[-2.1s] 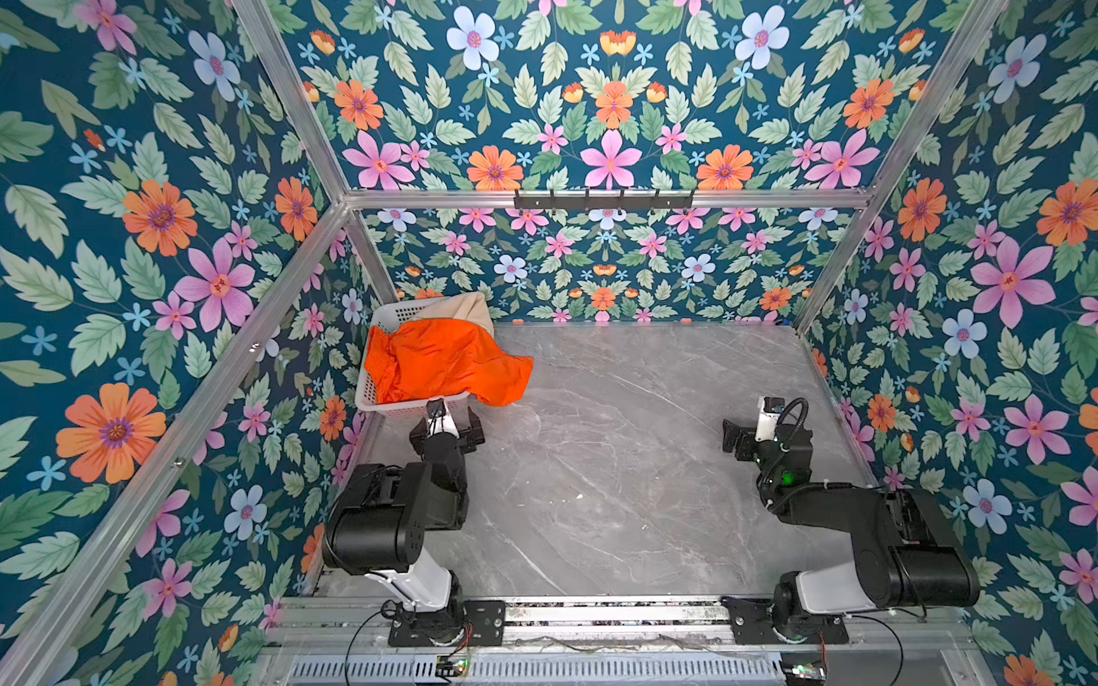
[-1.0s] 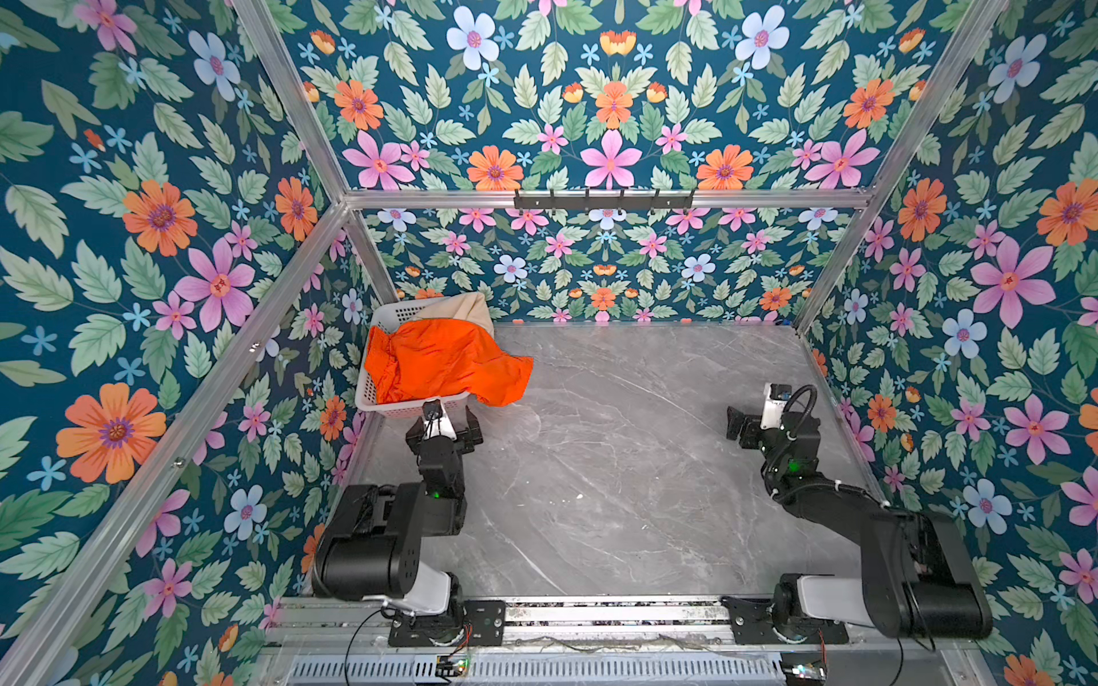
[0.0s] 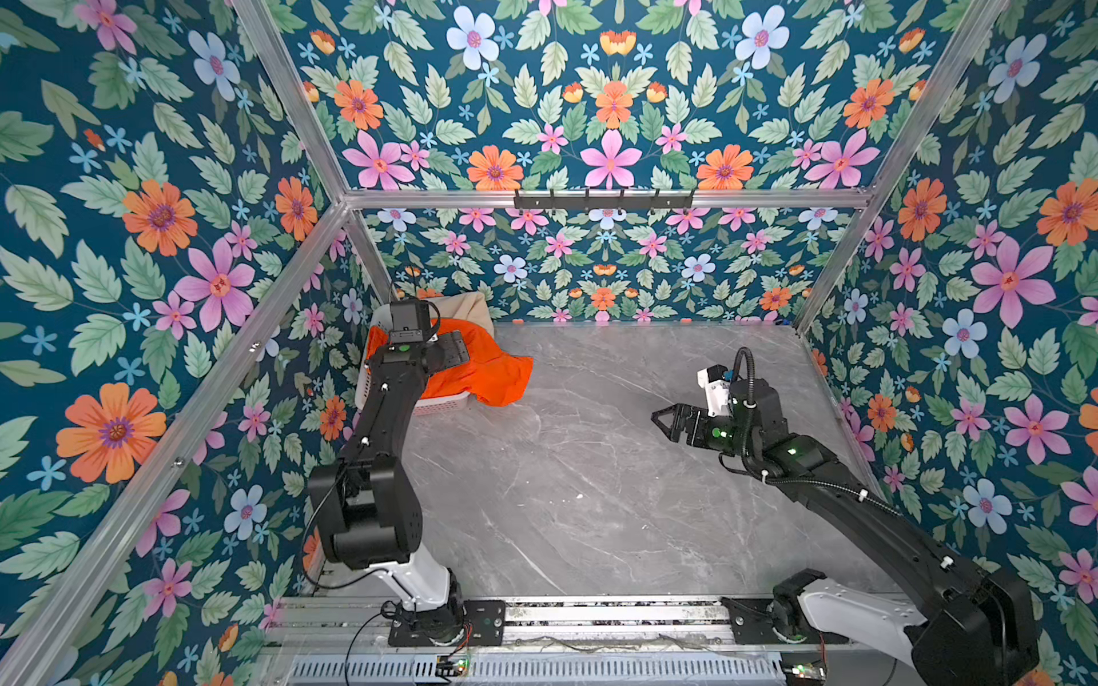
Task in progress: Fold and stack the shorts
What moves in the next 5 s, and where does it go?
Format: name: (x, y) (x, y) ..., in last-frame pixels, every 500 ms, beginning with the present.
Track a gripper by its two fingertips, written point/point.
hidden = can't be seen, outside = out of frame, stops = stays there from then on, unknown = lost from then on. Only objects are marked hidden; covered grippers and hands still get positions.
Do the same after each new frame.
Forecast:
orange shorts: (444, 362) (444, 362) (444, 362) (445, 362) (446, 361) (446, 355) (514, 379) (630, 427) (645, 445) (654, 456) (652, 454)
robot's left gripper: (426, 358)/(461, 347) (444, 379)/(473, 366) (423, 389)/(449, 370) (410, 384)/(432, 353) (411, 384)/(428, 367) (415, 328)/(416, 328) (492, 257)/(492, 256) (543, 319)/(578, 319) (532, 400)/(558, 392) (497, 421)/(520, 405) (495, 408)/(518, 396)
robot's right gripper: (654, 415)/(684, 422) (643, 418)/(673, 426) (642, 417)/(673, 426) (642, 418)/(673, 428) (641, 418)/(671, 429) (640, 412)/(670, 423) (642, 390)/(673, 400) (680, 399)/(714, 412) (635, 435)/(674, 435) (570, 447)/(602, 438) (580, 418)/(584, 417)

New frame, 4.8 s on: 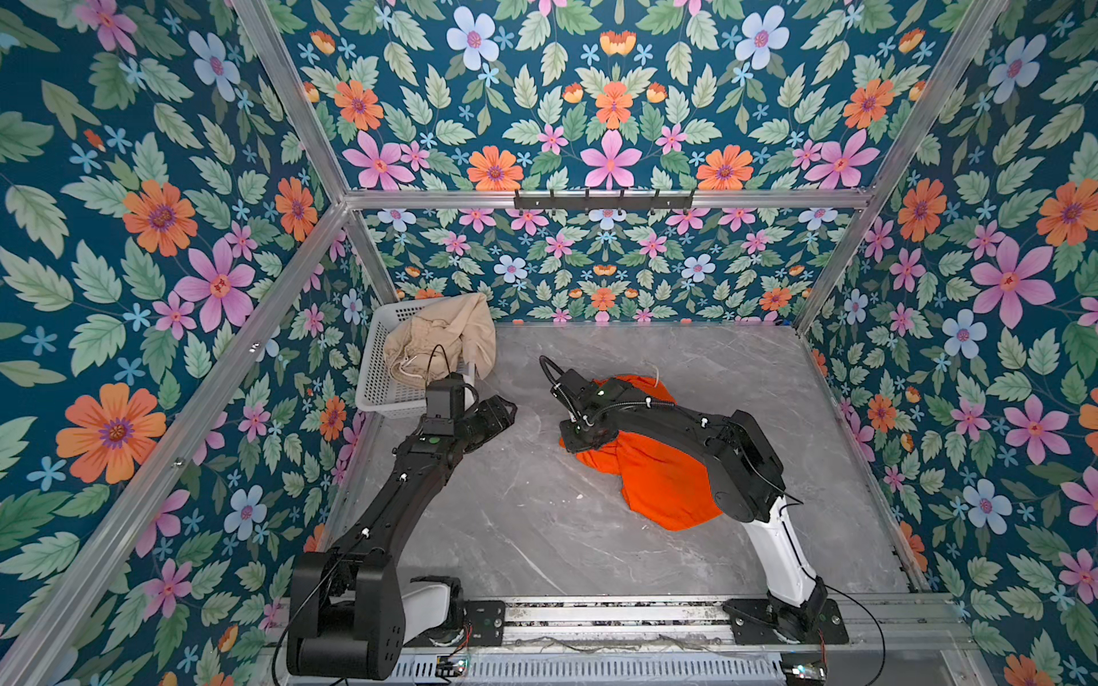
orange shorts: (654, 456) (650, 451) (651, 454) (649, 456) (637, 457) (635, 470) (634, 474) (620, 442) (576, 423) (560, 435) (579, 451)
robot's left gripper: (493, 422)/(515, 407) (511, 389)/(532, 392) (493, 400)/(517, 396) (489, 406)/(513, 400) (511, 402)/(531, 409) (565, 410)/(579, 438) (583, 405)/(593, 434) (579, 394)/(580, 396) (520, 311)/(522, 312) (620, 420)/(623, 422) (597, 400)/(617, 410)
robot's right gripper: (575, 443)/(583, 441) (597, 370)/(598, 369) (573, 424)/(597, 417) (569, 440)/(583, 436) (590, 390)/(591, 390) (610, 409)/(610, 408) (607, 411)/(607, 410) (603, 400)/(605, 389) (606, 359)/(621, 351) (649, 410)/(669, 409) (667, 456)/(692, 461)

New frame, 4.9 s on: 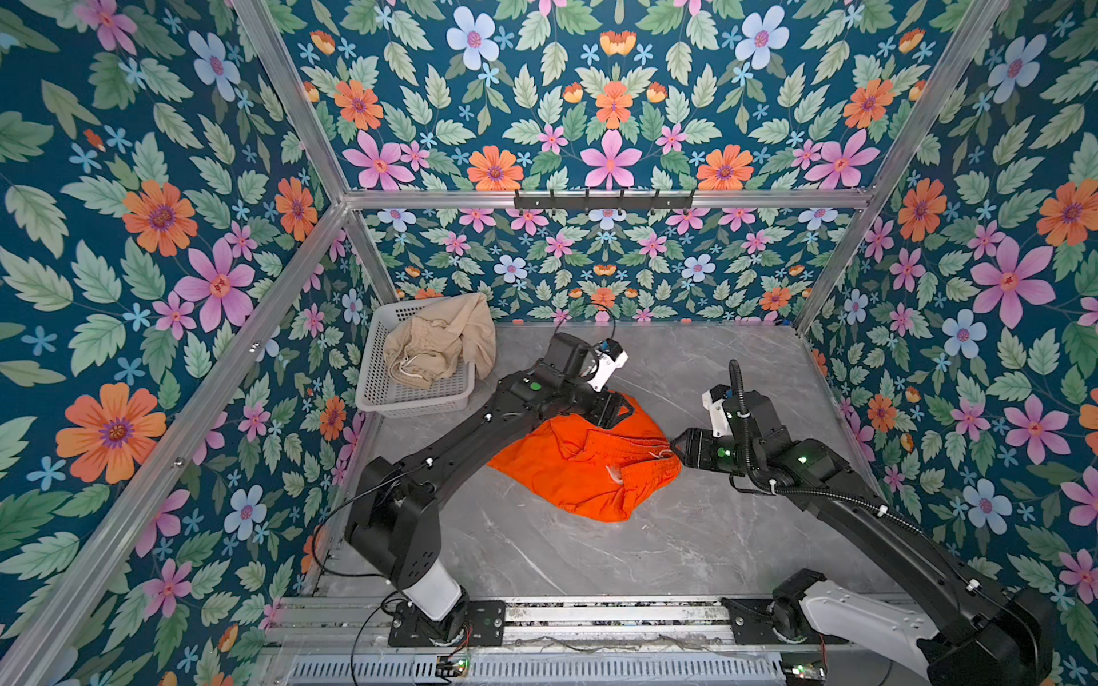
orange shorts: (580, 451) (577, 450) (575, 449) (575, 449) (570, 449) (564, 448) (556, 435) (547, 420) (586, 445) (623, 458) (630, 455)
robot's left gripper: (613, 400)/(634, 412) (582, 419)/(598, 432) (585, 435)/(600, 447) (591, 444)/(596, 448) (596, 437)/(596, 438) (591, 418)/(592, 418) (547, 326)/(549, 327) (518, 267)/(520, 268) (608, 309)/(609, 311) (607, 334)/(625, 348) (533, 442)/(555, 440)
robot's right gripper: (670, 445)/(694, 448) (638, 478)/(666, 487) (629, 474)/(656, 488) (619, 468)/(647, 481) (618, 481)/(650, 485) (643, 472)/(651, 472) (652, 438)/(655, 436) (599, 440)/(600, 436) (666, 435)/(669, 436) (704, 477)/(707, 480) (694, 461)/(696, 463)

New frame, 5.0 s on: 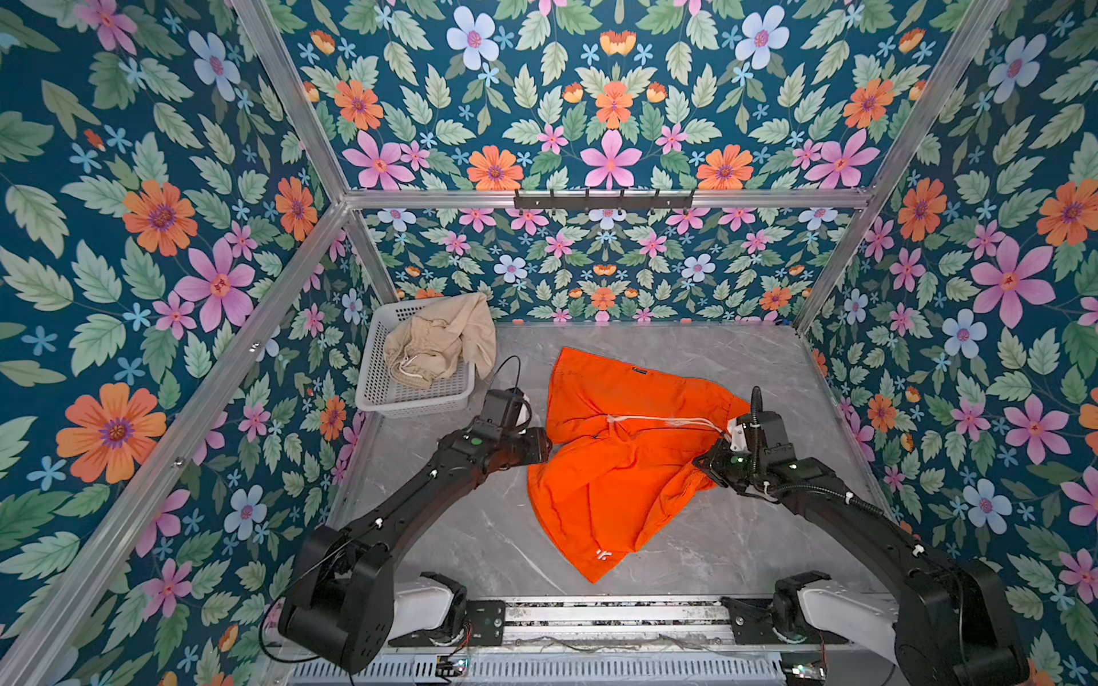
orange shorts: (630, 454) (628, 454) (615, 441) (612, 431) (616, 433) (616, 434) (617, 432) (618, 432) (617, 427) (611, 400) (588, 385)
robot's left gripper: (530, 447)/(551, 444) (520, 476)/(531, 467) (527, 424)/(527, 424) (523, 361)/(524, 361) (504, 388)/(522, 383) (497, 469)/(512, 456) (494, 494)/(506, 480) (495, 497)/(504, 486) (499, 480)/(499, 479) (446, 363)/(447, 363) (370, 298)/(371, 298)
robot's right gripper: (694, 462)/(696, 464) (693, 463)/(696, 465) (691, 458)/(693, 460) (695, 483)/(697, 485) (700, 479)/(717, 498) (705, 507)/(713, 516) (707, 501)/(711, 505) (707, 500)/(709, 503) (708, 492)/(709, 494) (727, 385)/(729, 386) (730, 333)/(731, 334)

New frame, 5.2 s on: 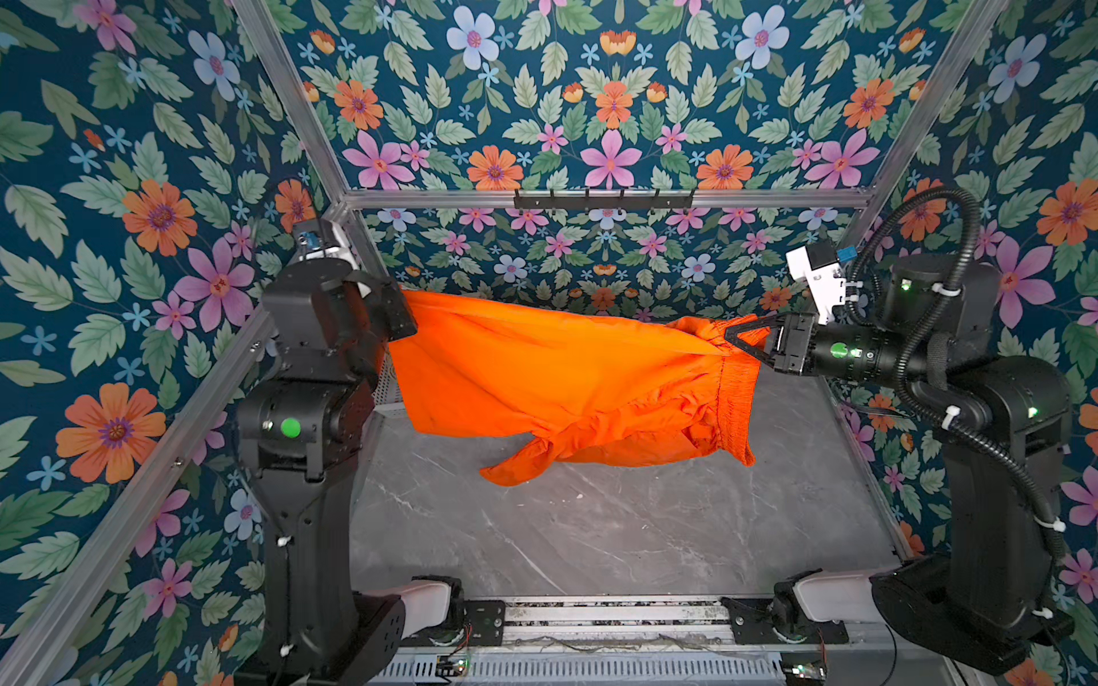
orange shorts: (578, 382) (600, 338) (614, 369) (632, 417) (633, 438) (633, 442) (639, 451) (640, 453) (640, 453) (638, 469) (638, 470)
robot's left gripper: (377, 285)/(378, 285) (431, 231)/(432, 231) (461, 334)/(462, 334) (490, 467)/(491, 467) (483, 472)/(498, 462) (532, 463)/(543, 458) (530, 494)/(538, 490) (530, 461)/(541, 455) (539, 461)/(549, 457) (530, 470)/(543, 464) (556, 385)/(574, 379)
robot's right gripper: (726, 329)/(728, 329) (705, 260)/(707, 261) (712, 370)/(713, 371) (720, 477)/(721, 478) (744, 473)/(764, 490) (703, 483)/(718, 496) (723, 501)/(740, 515) (688, 456)/(707, 465) (678, 483)/(696, 492) (688, 482)/(707, 491) (664, 420)/(680, 427)

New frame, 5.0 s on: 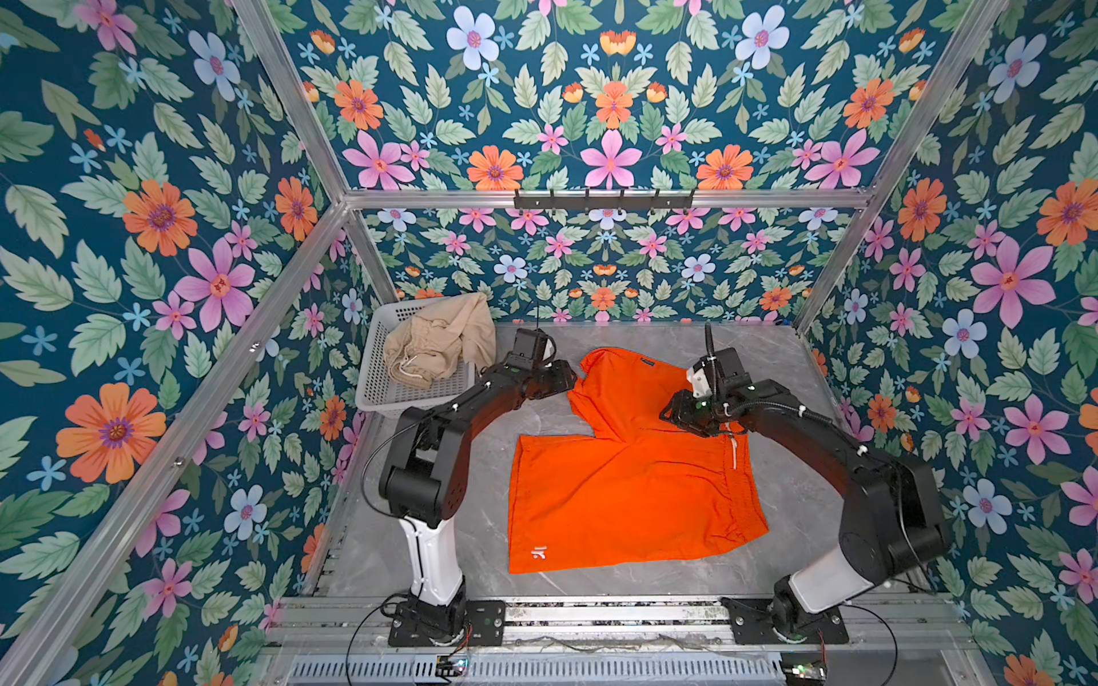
orange shorts: (638, 470) (638, 470) (637, 466) (631, 459) (631, 458) (631, 458) (629, 456) (624, 454) (624, 454) (621, 449) (617, 444)
robot's left gripper: (557, 383)/(575, 377) (560, 380)/(577, 375) (573, 371)/(573, 371) (542, 396)/(546, 395) (523, 406)/(537, 400) (569, 377)/(581, 374) (559, 379)/(570, 376) (563, 355)/(575, 352) (584, 361)/(596, 358) (570, 354)/(580, 350) (559, 323)/(571, 318)
robot's right gripper: (661, 416)/(677, 424) (624, 383)/(637, 389) (604, 367)/(617, 374) (617, 371)/(629, 379) (616, 361)/(630, 368) (643, 411)/(657, 419) (644, 420)/(659, 427) (641, 388)/(656, 395) (663, 422)/(678, 431) (660, 428)/(676, 437) (662, 385)/(678, 395)

